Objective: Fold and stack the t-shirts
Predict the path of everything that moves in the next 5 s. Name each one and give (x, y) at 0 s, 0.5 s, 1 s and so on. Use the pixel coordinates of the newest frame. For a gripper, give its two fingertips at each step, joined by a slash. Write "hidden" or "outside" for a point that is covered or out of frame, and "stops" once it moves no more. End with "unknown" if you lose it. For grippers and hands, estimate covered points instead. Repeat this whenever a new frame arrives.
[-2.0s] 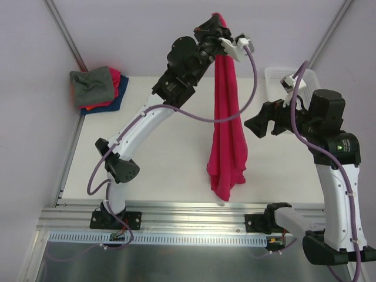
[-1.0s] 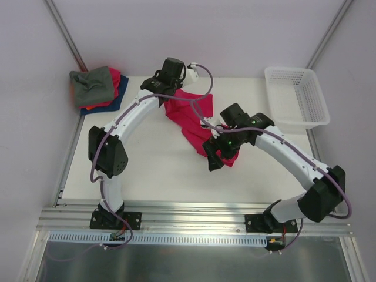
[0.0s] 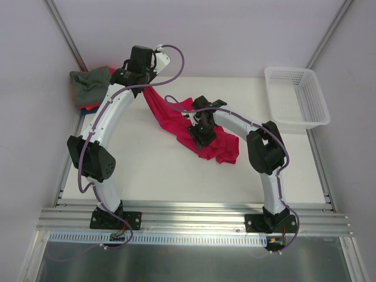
crimson t-shirt: (193, 128) (191, 128) (190, 128) (190, 128) (190, 128) (190, 128) (191, 125) (197, 121) (198, 108) (181, 98) (209, 115)
robot's left gripper: (138, 79)/(138, 79) (137, 74)/(138, 74) (137, 73)/(138, 74) (137, 73)/(138, 74) (138, 74)/(138, 74) (137, 74)/(138, 75) (138, 75)/(139, 75) (136, 75)/(136, 76) (116, 45)/(117, 45) (90, 46)/(91, 47) (109, 72)/(110, 73)
robot's right gripper: (199, 150)/(205, 146) (194, 155)/(199, 150) (198, 161)/(202, 157) (196, 162)/(201, 158) (197, 159)/(202, 155) (203, 153)/(203, 152) (205, 144)/(205, 144) (224, 107)/(224, 107) (253, 80)/(253, 80) (293, 56)/(293, 56) (304, 57)/(304, 57)

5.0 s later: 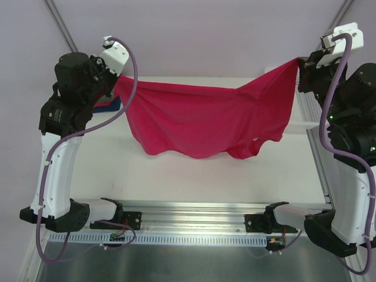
crimson t-shirt: (209, 115) (208, 114) (216, 115) (213, 130) (209, 144) (211, 139) (214, 133) (213, 131) (207, 137) (196, 120) (196, 125)
robot's left gripper: (109, 72)/(110, 72) (113, 71)/(114, 72) (100, 71)/(101, 72) (90, 81)/(91, 82) (126, 97)/(127, 98) (130, 49)/(130, 50) (94, 54)/(95, 55) (111, 61)/(112, 62) (144, 91)/(144, 91) (134, 82)/(135, 82) (133, 94)/(134, 94)
robot's right gripper: (301, 57)/(301, 57) (312, 58)/(312, 58) (338, 68)/(338, 68) (355, 74)/(355, 74) (306, 73)/(306, 73) (303, 40)/(303, 40) (352, 73)/(352, 73) (322, 63)/(322, 63) (271, 78)/(271, 78) (247, 73)/(247, 73) (247, 90)/(247, 90)

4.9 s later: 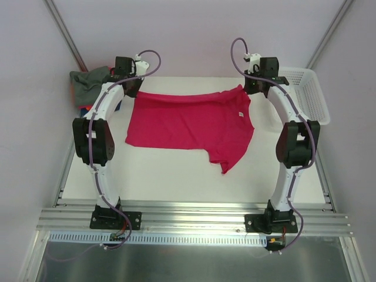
robot's left gripper: (134, 93)/(135, 94) (133, 98)/(133, 99) (126, 98)/(141, 104) (125, 88)/(143, 94) (136, 113)/(149, 115) (139, 125)/(149, 125) (139, 127)/(148, 125) (137, 128)/(147, 126) (137, 128)/(146, 125) (135, 127)/(143, 124) (134, 128)/(142, 126)
robot's right gripper: (245, 89)/(245, 89) (247, 96)/(247, 96) (244, 104)/(246, 103) (238, 96)/(248, 93) (228, 101)/(238, 99) (229, 115)/(235, 114) (226, 126)/(232, 124) (227, 128)/(233, 126) (229, 124)/(234, 122) (226, 121)/(232, 119) (226, 121)/(232, 119)

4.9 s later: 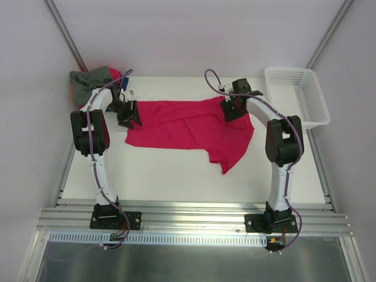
crimson t-shirt: (197, 127) (197, 127) (197, 127) (197, 127) (197, 127) (197, 127) (197, 127) (195, 122) (197, 116) (203, 123) (199, 131)
robot's left gripper: (134, 128)/(142, 125) (136, 128)/(139, 127) (137, 128)/(138, 127) (137, 128)/(138, 127) (137, 128)/(138, 127) (137, 128)/(138, 127) (137, 127)/(138, 127) (129, 96)/(130, 96) (116, 70)/(116, 70) (89, 83)/(90, 83) (81, 86)/(82, 87)
robot's right gripper: (226, 121)/(232, 119) (227, 123)/(233, 121) (235, 126)/(242, 123) (238, 124)/(244, 122) (239, 129)/(244, 127) (241, 128)/(243, 127) (244, 125)/(244, 125) (262, 84)/(262, 84) (303, 83)/(303, 83) (334, 105)/(334, 105) (352, 107)/(352, 107)

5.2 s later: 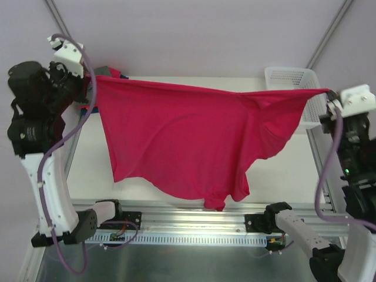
crimson t-shirt: (197, 135) (191, 104) (207, 81) (202, 101) (192, 125) (188, 128) (188, 128) (191, 119) (200, 109) (198, 114) (194, 104)
robot's left gripper: (88, 76)/(89, 77) (105, 68)/(106, 68) (79, 40)/(80, 40) (65, 46)/(66, 47) (102, 72)/(103, 72) (114, 89)/(115, 89) (116, 98)/(117, 98) (111, 84)/(112, 84) (78, 64)/(79, 64) (79, 66)/(80, 66) (114, 71)/(115, 71)
robot's right gripper: (328, 89)/(328, 89) (292, 73)/(292, 73) (347, 54)/(347, 54) (372, 65)/(372, 65) (297, 71)/(297, 71) (266, 94)/(266, 94) (261, 99)/(261, 99) (272, 85)/(272, 85) (341, 75)/(341, 75) (338, 81)/(338, 81) (288, 72)/(288, 72)

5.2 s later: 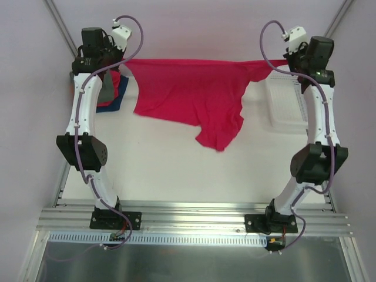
crimson t-shirt: (197, 93) (208, 108) (200, 128) (199, 127) (198, 126) (202, 131) (207, 136) (211, 141) (197, 145) (192, 133) (193, 126)
robot's left gripper: (117, 59)/(118, 60) (67, 62)/(68, 63) (92, 60)/(92, 61) (124, 91)/(125, 91) (121, 93)/(121, 93) (119, 103)/(119, 103) (95, 56)/(96, 56) (73, 81)/(74, 82) (101, 86)/(101, 87) (120, 92)/(120, 92) (117, 94)/(118, 95)
robot's right gripper: (295, 61)/(295, 61) (354, 91)/(354, 91) (330, 70)/(330, 70) (278, 99)/(278, 99) (269, 99)/(269, 99) (264, 107)/(264, 107) (318, 71)/(318, 71) (354, 114)/(354, 114) (317, 93)/(317, 93) (279, 89)/(279, 89) (270, 103)/(270, 103)

